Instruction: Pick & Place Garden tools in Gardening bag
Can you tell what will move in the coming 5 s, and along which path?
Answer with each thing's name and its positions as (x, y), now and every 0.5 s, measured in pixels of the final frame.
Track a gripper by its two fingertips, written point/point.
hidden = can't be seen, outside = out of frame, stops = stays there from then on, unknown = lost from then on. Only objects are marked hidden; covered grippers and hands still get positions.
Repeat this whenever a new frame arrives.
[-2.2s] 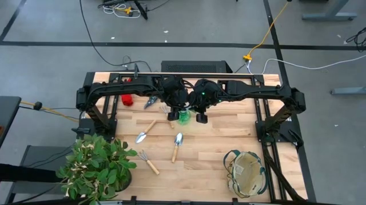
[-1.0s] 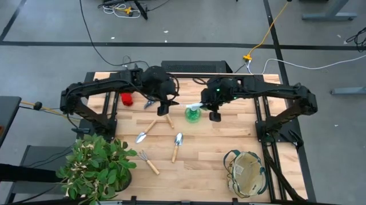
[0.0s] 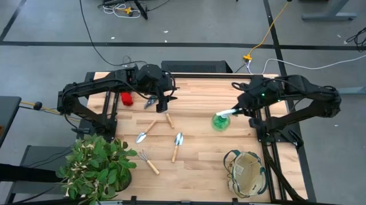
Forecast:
green spray bottle: (222, 120) (233, 133) (243, 146) (250, 157) (250, 161) (249, 165) stops
robot's right gripper: (234, 114)/(233, 112) (245, 125)/(244, 123) (258, 138)/(256, 136) (263, 147)/(261, 146) (260, 155)/(258, 153) (258, 161)/(255, 159) (258, 161)/(256, 159) (261, 157)/(259, 156) stops

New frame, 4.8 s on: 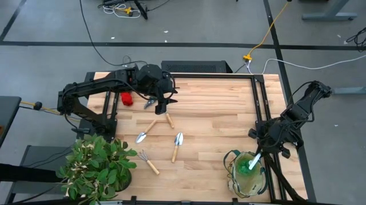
robot's left gripper: (177, 93)/(177, 101) (177, 93)/(177, 101) (177, 93)/(177, 101) (177, 93)/(177, 101) (181, 91)/(182, 100) (182, 94)/(182, 102) (181, 93)/(181, 101) (169, 92)/(170, 98) (166, 91)/(167, 96) (164, 87)/(165, 91) (165, 88)/(166, 92)
robot's right gripper: (260, 157)/(257, 156) (260, 158)/(256, 156) (261, 159)/(255, 155) (257, 156)/(250, 149) (249, 147)/(244, 139) (244, 148)/(239, 140) (236, 141)/(232, 132) (226, 138)/(223, 129) (222, 133)/(220, 124) stops

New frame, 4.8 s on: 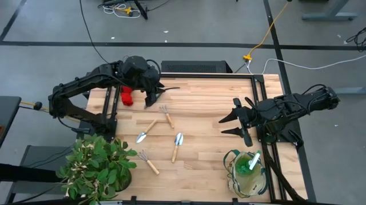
robot's left gripper: (164, 87)/(165, 91) (168, 93)/(168, 98) (172, 102)/(171, 107) (175, 108)/(172, 117) (175, 110)/(171, 119) (173, 113)/(169, 121) (174, 115)/(167, 121) (174, 117)/(167, 123) stops

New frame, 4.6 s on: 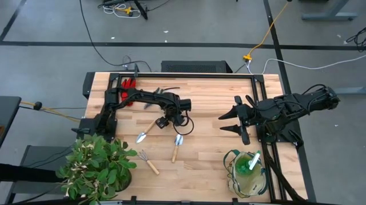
small wooden-handled rake: (168, 117) (168, 117) (168, 117) (168, 117) (168, 116) (172, 113) (176, 111) (176, 109) (177, 107) (185, 103) (193, 98)
robot's left gripper: (173, 117)/(166, 123) (173, 118)/(169, 122) (172, 119)/(169, 122) (171, 119)/(169, 121) (172, 119)/(170, 121) (178, 116)/(176, 118) (185, 111)/(184, 113) (186, 112)/(185, 114) (181, 106)/(180, 109) (185, 100)/(184, 103) (197, 94)/(197, 98)
robot's right gripper: (220, 128)/(219, 119) (220, 127)/(219, 118) (220, 127)/(219, 118) (220, 127)/(219, 118) (220, 127)/(219, 118) (220, 127)/(219, 117) (221, 123)/(221, 113) (222, 121)/(221, 111) (221, 119)/(221, 109) (221, 113)/(221, 103) (221, 105)/(223, 95)

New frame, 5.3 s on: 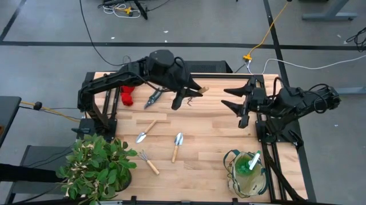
small wooden-handled rake: (197, 96) (200, 95) (201, 94) (201, 94) (201, 94) (201, 94) (201, 94) (201, 94) (206, 95) (215, 97) (224, 104)
robot's left gripper: (203, 91)/(202, 95) (206, 89)/(205, 93) (206, 89)/(205, 93) (206, 89)/(205, 93) (206, 90)/(205, 93) (206, 89)/(205, 93) (206, 89)/(205, 93) (206, 89)/(204, 96) (204, 90)/(203, 97) (198, 85)/(197, 89) (195, 84)/(195, 85)
robot's right gripper: (222, 100)/(224, 90) (219, 95)/(223, 81) (207, 95)/(211, 81) (200, 94)/(204, 80) (200, 92)/(203, 81) (201, 89)/(202, 84) (201, 88)/(202, 85) (201, 89)/(202, 85) (207, 88)/(208, 84) (215, 91)/(216, 87) (223, 101)/(223, 97)

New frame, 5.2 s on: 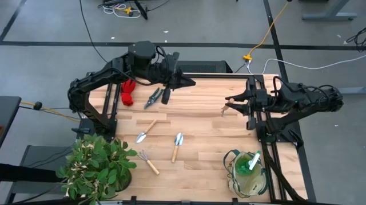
small wooden-handled rake: (227, 106) (233, 119) (239, 132) (249, 149) (256, 166) (254, 176) (252, 185) (249, 188) (246, 189) stops
robot's right gripper: (226, 104)/(226, 100) (230, 117)/(229, 114) (235, 131)/(234, 128) (247, 150)/(245, 147) (258, 169)/(255, 167) (256, 185)/(254, 182) (250, 193)/(248, 190) (247, 197)/(245, 195) (246, 198)/(242, 195) (248, 200)/(242, 195) (245, 194)/(239, 189)

